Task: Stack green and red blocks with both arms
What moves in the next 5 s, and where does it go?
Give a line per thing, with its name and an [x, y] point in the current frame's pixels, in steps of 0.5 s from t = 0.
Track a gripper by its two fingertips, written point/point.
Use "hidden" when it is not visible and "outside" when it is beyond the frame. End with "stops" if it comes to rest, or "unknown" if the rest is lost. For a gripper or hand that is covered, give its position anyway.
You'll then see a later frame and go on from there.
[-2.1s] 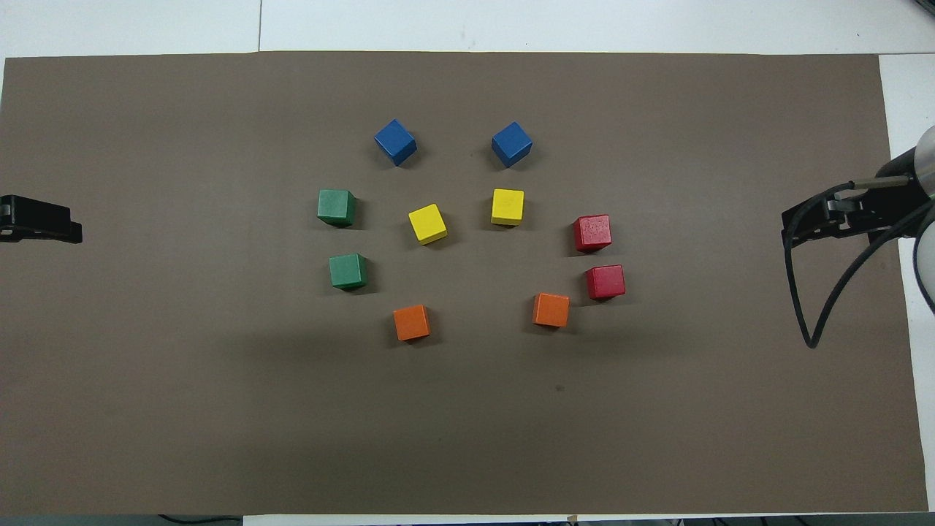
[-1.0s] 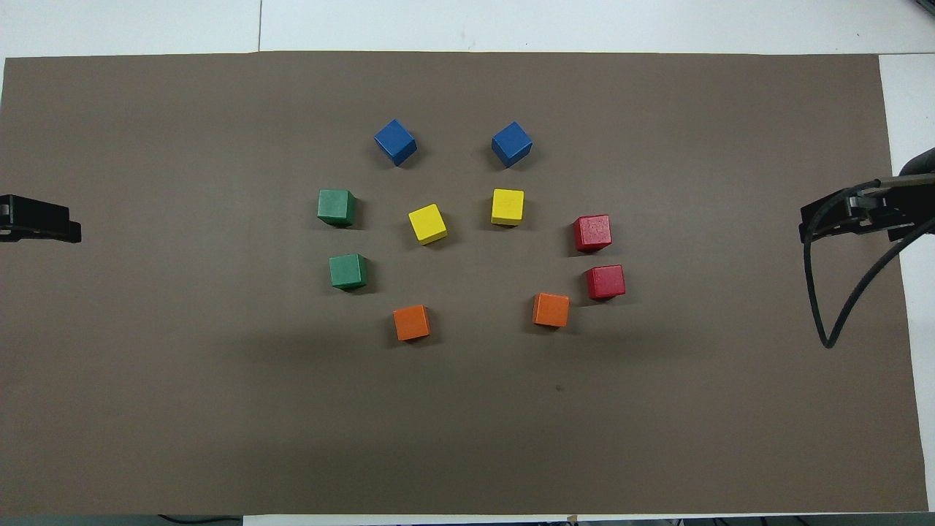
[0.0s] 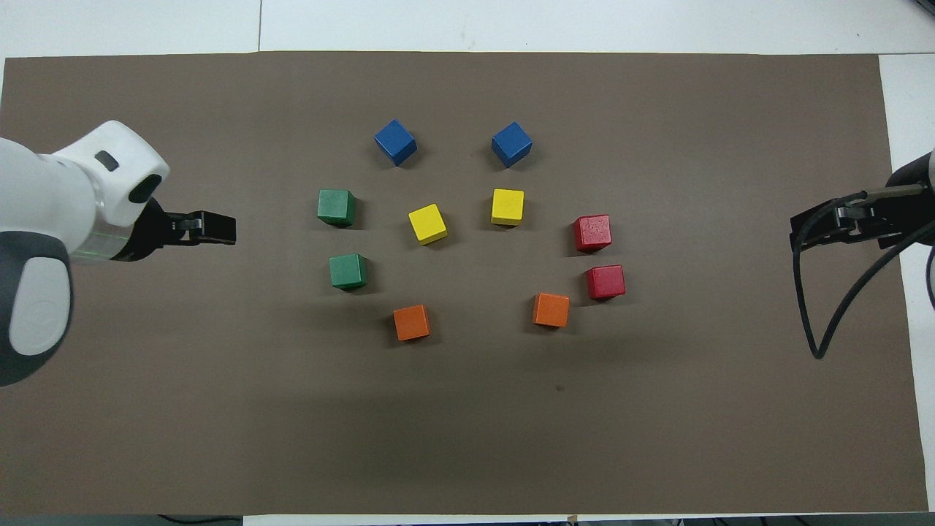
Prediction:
green block: [348, 272] [348, 272] [348, 272] [348, 272] [348, 272] [348, 272] [330, 266] [269, 244] [140, 254] [121, 271] [131, 275]
red block: [605, 282] [605, 282] [605, 282] [605, 282] [605, 282] [605, 282] [618, 276] [666, 253] [726, 241] [740, 242] [736, 247]
robot's left gripper: [226, 233]/[160, 238] [288, 252]/[226, 254] [341, 261]/[285, 263] [367, 267]/[313, 270] [376, 276]/[325, 278] [378, 274]/[332, 276] [367, 269]/[338, 269] [315, 246]/[285, 248] [146, 252]/[113, 255] [138, 277]/[108, 278] [150, 277]/[121, 278]
robot's right gripper: [881, 239]/[798, 242] [783, 226]/[706, 227] [671, 238]/[608, 238] [655, 263]/[598, 263] [646, 270]/[591, 271] [637, 282]/[585, 283] [632, 286]/[586, 287] [656, 272]/[624, 272] [761, 238]/[730, 243] [758, 242]/[728, 247] [757, 246]/[727, 251]

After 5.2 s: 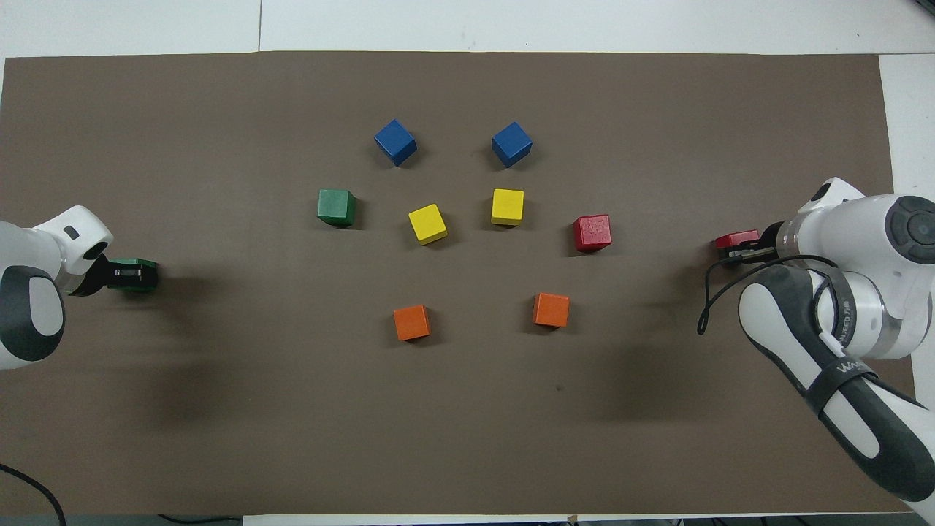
green block: [336, 207] [336, 207] [336, 207] [336, 207] [336, 207] [336, 207] [336, 208] [319, 204] [192, 206] [103, 238] [97, 263]
red block: [592, 232] [592, 232] [592, 232] [592, 232] [592, 232] [592, 232] [592, 232] [593, 232] [682, 232] [757, 232] [759, 235]
robot's left gripper: [150, 277]/[121, 278] [149, 271]/[97, 270] [151, 204]/[90, 200] [287, 182]/[229, 174] [350, 190]/[300, 180] [352, 193]/[304, 183] [355, 202]/[310, 193] [344, 204]/[316, 199] [216, 189]/[182, 186] [101, 237]/[68, 232] [118, 257]/[87, 253]
robot's right gripper: [755, 249]/[726, 253] [763, 248]/[720, 255] [780, 243]/[726, 252] [711, 223]/[649, 224] [634, 218]/[577, 216] [627, 217]/[573, 218] [623, 223]/[572, 229] [615, 229]/[570, 234] [678, 236]/[645, 239] [792, 230]/[758, 236] [772, 236]/[740, 242]

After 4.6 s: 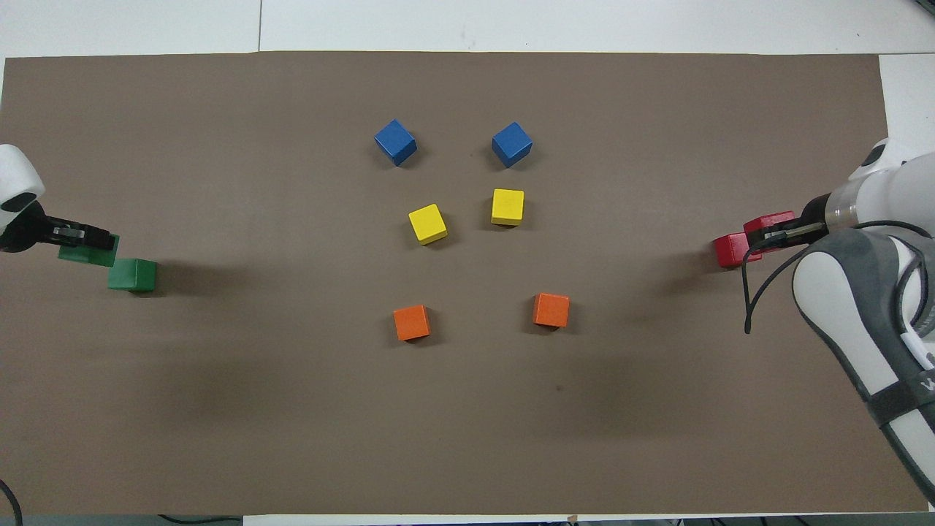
green block: [89, 247] [99, 267] [107, 273] stops
red block: [770, 232] [757, 235] stops
robot's left gripper: [104, 240]/[72, 236] [117, 261]/[86, 258] [124, 267]/[92, 267] [126, 269]/[94, 269] [128, 268]/[93, 268] [116, 253]/[59, 253] [63, 222]/outside [42, 212]/outside [39, 247]/outside [65, 241]/outside [66, 232]/outside
robot's right gripper: [787, 234]/[754, 240] [773, 238]/[741, 244] [773, 237]/[742, 242] [769, 241]/[738, 246] [767, 244]/[736, 249] [766, 246]/[736, 251] [768, 240]/[737, 245] [767, 242]/[736, 246] [767, 242]/[737, 247] [782, 240]/[729, 248] [793, 240]/[738, 249]

